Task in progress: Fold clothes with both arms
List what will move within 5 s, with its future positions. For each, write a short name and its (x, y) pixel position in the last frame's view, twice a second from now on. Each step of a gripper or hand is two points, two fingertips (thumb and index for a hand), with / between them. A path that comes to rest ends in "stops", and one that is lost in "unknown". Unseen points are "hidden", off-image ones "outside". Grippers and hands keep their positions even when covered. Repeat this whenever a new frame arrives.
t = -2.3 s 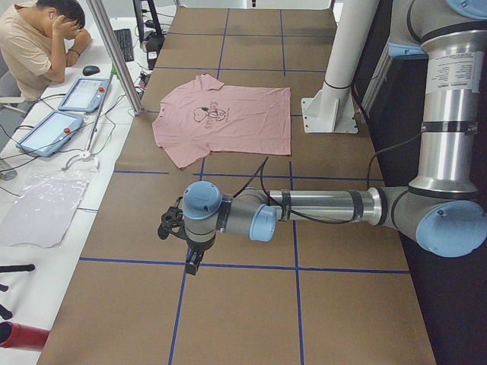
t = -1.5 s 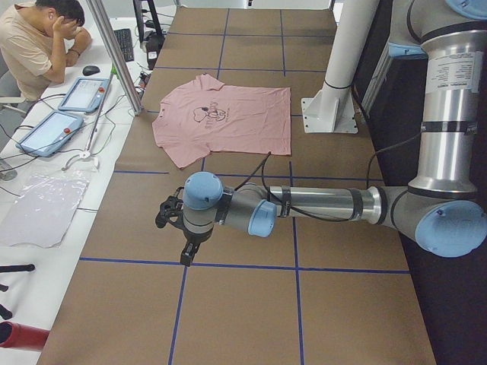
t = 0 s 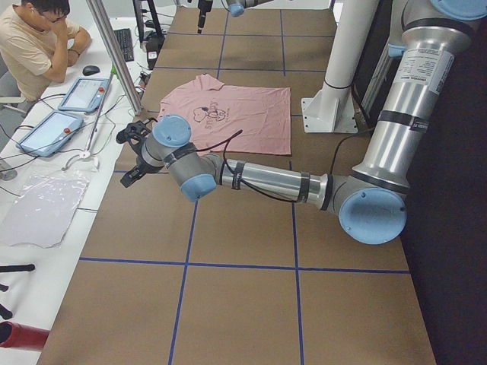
hand on the left: (59, 18)/(66, 16) (53, 18)/(57, 11) (50, 17)/(53, 10) (48, 16)/(50, 9) (46, 15)/(46, 9) (45, 16)/(46, 10) (46, 17)/(49, 12) (51, 18)/(55, 16) (54, 18)/(60, 19) (52, 17)/(58, 18) (51, 16)/(55, 16)
robot's left gripper: (129, 183)/(150, 168) (137, 180)/(158, 165) (137, 180)/(158, 165) (138, 180)/(159, 165) (138, 180)/(159, 165) stops
robot's right gripper: (199, 34)/(199, 28) (201, 60)/(202, 53) (204, 72)/(205, 67) (205, 76)/(205, 71) (204, 77)/(205, 72) (205, 76)/(205, 75) (204, 75)/(204, 75) (202, 71)/(202, 71) (197, 84)/(197, 84) (198, 91)/(199, 90) (192, 90)/(194, 80)

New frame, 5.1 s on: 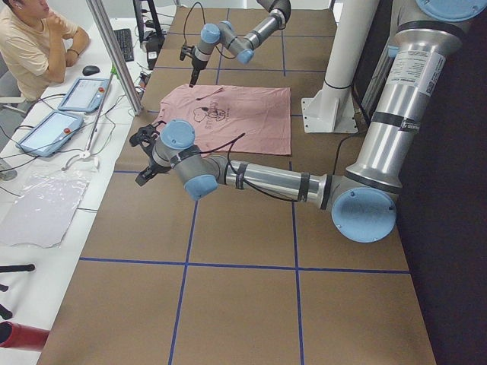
hand on the left: (50, 16)/(55, 16) (47, 17)/(50, 14) (45, 18)/(47, 13) (44, 19)/(46, 13) (43, 20)/(45, 13) (40, 20)/(41, 14) stops
robot's left gripper: (144, 181)/(163, 166) (156, 170)/(168, 154) (171, 165)/(175, 154) (180, 169)/(182, 160) (180, 170)/(182, 163) (181, 168)/(182, 165) (181, 156)/(181, 156) (183, 136)/(183, 136) (185, 126)/(185, 125) (186, 121)/(187, 116) (202, 112)/(207, 98)
robot's right gripper: (190, 87)/(193, 76) (188, 62)/(188, 53) (193, 52)/(191, 44) (194, 51)/(192, 44) (194, 51)/(192, 44) (194, 52)/(193, 44) (195, 52)/(193, 44) (195, 52)/(193, 44) (195, 52)/(193, 44) (194, 51)/(193, 44) (206, 61)/(206, 54)

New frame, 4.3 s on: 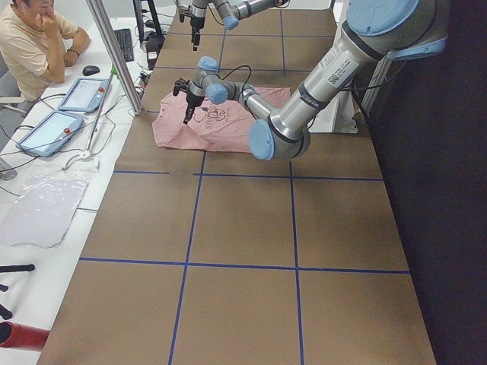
hand on the left: (38, 21)/(39, 14) (38, 20)/(39, 14) (37, 20)/(38, 14) (37, 20)/(38, 14) (39, 20)/(41, 14) (45, 19)/(49, 14) (50, 18)/(56, 15) (49, 17)/(54, 12) (44, 15)/(46, 7) stops
robot's left gripper: (185, 124)/(186, 122) (193, 115)/(197, 104) (218, 113)/(223, 98) (256, 124)/(257, 108) (278, 144)/(277, 132) (286, 153)/(284, 142) (287, 154)/(286, 145) (288, 156)/(287, 147) (288, 152)/(288, 151) stops
robot's right gripper: (195, 52)/(193, 44) (197, 54)/(196, 47) (228, 69)/(229, 63) (269, 77)/(272, 72) (280, 81)/(283, 77) (281, 81)/(284, 77) (281, 81)/(284, 77) (281, 81)/(284, 77) (281, 81)/(284, 77) (281, 83)/(283, 78) (282, 88)/(285, 84)

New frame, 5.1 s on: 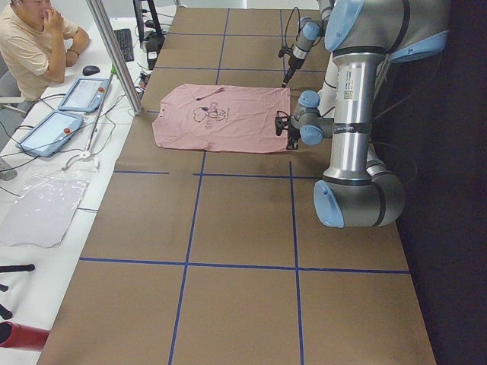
pink T-shirt: (223, 119) (223, 119) (223, 119) (223, 119) (223, 119) (223, 119) (223, 119) (224, 115) (230, 115) (237, 117) (232, 120)
hand on the left: (46, 17)/(49, 10) (51, 17)/(56, 12) (57, 17)/(63, 14) (60, 17)/(66, 15) stops
robot's left gripper: (288, 149)/(288, 149) (288, 148)/(288, 148) (288, 148)/(288, 148) (288, 148)/(288, 148) (288, 148)/(288, 147) (288, 147)/(288, 147) (288, 146)/(288, 146) (293, 130)/(293, 129) (303, 90)/(303, 89) (278, 95)/(278, 94) (242, 109)/(242, 109)
robot's right gripper: (283, 88)/(286, 84) (286, 89)/(289, 84) (287, 90)/(290, 85) (288, 90)/(290, 86) (288, 91)/(290, 87) (288, 91)/(290, 88) (287, 89)/(287, 89) (285, 78)/(285, 78) (293, 49)/(293, 49) (279, 50)/(279, 50) (240, 62)/(240, 62)

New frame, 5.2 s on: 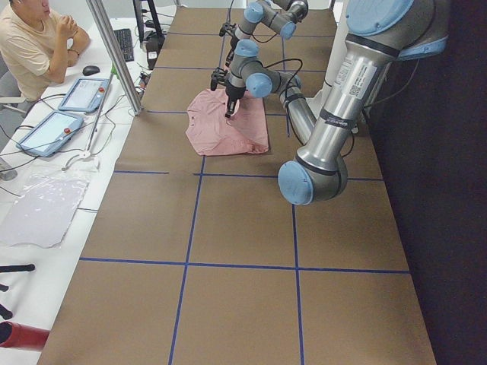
pink T-shirt: (228, 122) (226, 123) (223, 124) (223, 124) (223, 124) (222, 124) (222, 124) (219, 126) (209, 132) (200, 138) (193, 144)
hand on the left: (61, 18)/(67, 16) (61, 18)/(67, 16) (61, 18)/(67, 16) (61, 18)/(67, 16) (66, 24)/(72, 21) (72, 30)/(78, 27) (68, 41)/(73, 42) (57, 56)/(63, 62) (54, 67)/(60, 71) (52, 77)/(58, 80) (50, 84)/(56, 86)
hand on the right: (63, 59)/(59, 65) (63, 59)/(59, 65) (63, 59)/(59, 65) (63, 59)/(59, 65) (63, 59)/(59, 65) (63, 59)/(59, 65) (57, 61)/(55, 67) (50, 64)/(50, 70) outside outside outside
robot's left gripper: (227, 117)/(227, 117) (204, 137)/(204, 136) (193, 153)/(194, 151) (193, 148)/(200, 136) (223, 150)/(227, 134) (248, 152)/(249, 141) (254, 153)/(254, 144) (255, 155)/(255, 155) (230, 164)/(230, 164) (180, 168)/(180, 168) (147, 173)/(147, 173)
robot's right gripper: (226, 66)/(226, 66) (208, 77)/(208, 77) (196, 85)/(198, 83) (195, 83)/(198, 74) (199, 79)/(201, 70) stops

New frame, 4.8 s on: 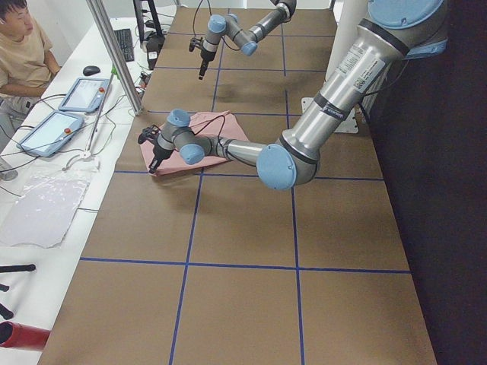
pink T-shirt: (194, 142) (190, 147) (189, 149) (189, 149) (189, 149) (189, 149) (189, 149) (190, 149) (190, 148) (208, 136) (225, 123)
hand on the left: (50, 84)/(56, 86) (50, 84)/(56, 86) (50, 84)/(56, 86) (50, 84)/(56, 86) (49, 84)/(56, 85) (48, 83)/(55, 84) (47, 75)/(54, 77) (45, 65)/(53, 69) (43, 56)/(52, 60) (57, 56)/(65, 59) (71, 56)/(77, 58)
robot's left gripper: (153, 172)/(153, 172) (144, 174)/(148, 170) (144, 173)/(155, 160) (144, 171)/(155, 157) stops
robot's right gripper: (200, 80)/(203, 71) (199, 81)/(202, 72) (200, 97)/(204, 90) (204, 112)/(208, 107) (211, 119)/(213, 114) (212, 119)/(214, 114) (212, 119)/(214, 114) (213, 119)/(214, 115) (213, 116)/(213, 115) (221, 106)/(221, 106) (251, 95)/(251, 95)

